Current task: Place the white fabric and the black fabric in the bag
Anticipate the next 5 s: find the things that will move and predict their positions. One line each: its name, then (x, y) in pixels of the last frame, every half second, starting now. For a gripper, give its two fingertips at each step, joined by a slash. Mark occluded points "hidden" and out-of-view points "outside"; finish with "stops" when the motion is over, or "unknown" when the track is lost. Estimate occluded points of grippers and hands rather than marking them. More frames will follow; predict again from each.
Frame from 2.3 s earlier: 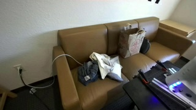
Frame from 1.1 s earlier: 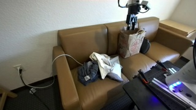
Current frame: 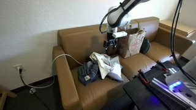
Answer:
white fabric: (108, 66) (108, 66) (108, 66) (108, 66) (108, 67) (108, 66) (106, 60) (102, 51) (98, 37) (100, 25) (117, 13)
gripper: (113, 49)/(107, 51) (111, 49)/(104, 51) (104, 53)/(98, 55) (101, 54)/(95, 57) (100, 57)/(95, 60) (98, 60)/(97, 60) (97, 52)/(97, 52) (95, 32)/(94, 32) (98, 17)/(97, 17) (105, 3)/(104, 3) outside

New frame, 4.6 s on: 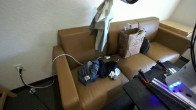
white fabric: (102, 21) (119, 11) (118, 2) (121, 3) (128, 5) (136, 7) (148, 10) (151, 7) (146, 3) (135, 7) (141, 10)

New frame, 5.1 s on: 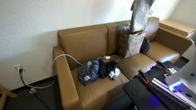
white fabric: (141, 11) (143, 14) (144, 18) (138, 20) (136, 25) (135, 28) (135, 31) (135, 33) stops
gripper: outside outside outside outside (138, 3)/(138, 3) (143, 20)/(143, 20) (139, 22)/(139, 22) (135, 22)/(135, 22) (137, 28)/(136, 26) (134, 29)/(133, 23) (134, 30)/(132, 24)

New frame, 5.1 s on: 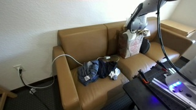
white fabric: (135, 34) (136, 34) (137, 34) (138, 33) (139, 33) (139, 31) stops
gripper: (132, 30)/(131, 24) (135, 31)/(135, 28) (136, 32)/(136, 29) (135, 32)/(135, 28) (131, 39)/(129, 38) (130, 32)/(128, 29) (134, 22)/(133, 17) (141, 25)/(141, 19) (149, 27)/(150, 24) (144, 25)/(145, 19) (137, 24)/(139, 19)

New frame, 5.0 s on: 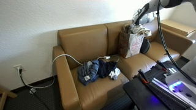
white fabric: (139, 31) (138, 31) (138, 31) (138, 30) (138, 32) (132, 34) (131, 33) (132, 32) (134, 33) (136, 35) (134, 37)
gripper: (137, 24)/(139, 19) (136, 26)/(137, 24) (134, 25)/(134, 25) (135, 21)/(135, 21) (140, 31)/(140, 31) (129, 37)/(129, 37) (121, 32)/(121, 32) (120, 29)/(120, 28) (129, 30)/(129, 29) (143, 35)/(143, 35) (141, 35)/(140, 32)

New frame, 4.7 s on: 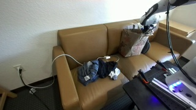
white fabric: (137, 36) (133, 38) (132, 39) (132, 39) (132, 39) (132, 39) hidden hidden hidden hidden hidden
gripper: (144, 37)/(143, 36) (139, 31)/(138, 28) (141, 20)/(138, 14) (142, 25)/(137, 20) (140, 28)/(134, 22) (127, 35)/(120, 29) (120, 48)/(111, 44) (121, 54)/(113, 52) (120, 63)/(111, 61) (114, 63)/(106, 63) (111, 62)/(103, 62)

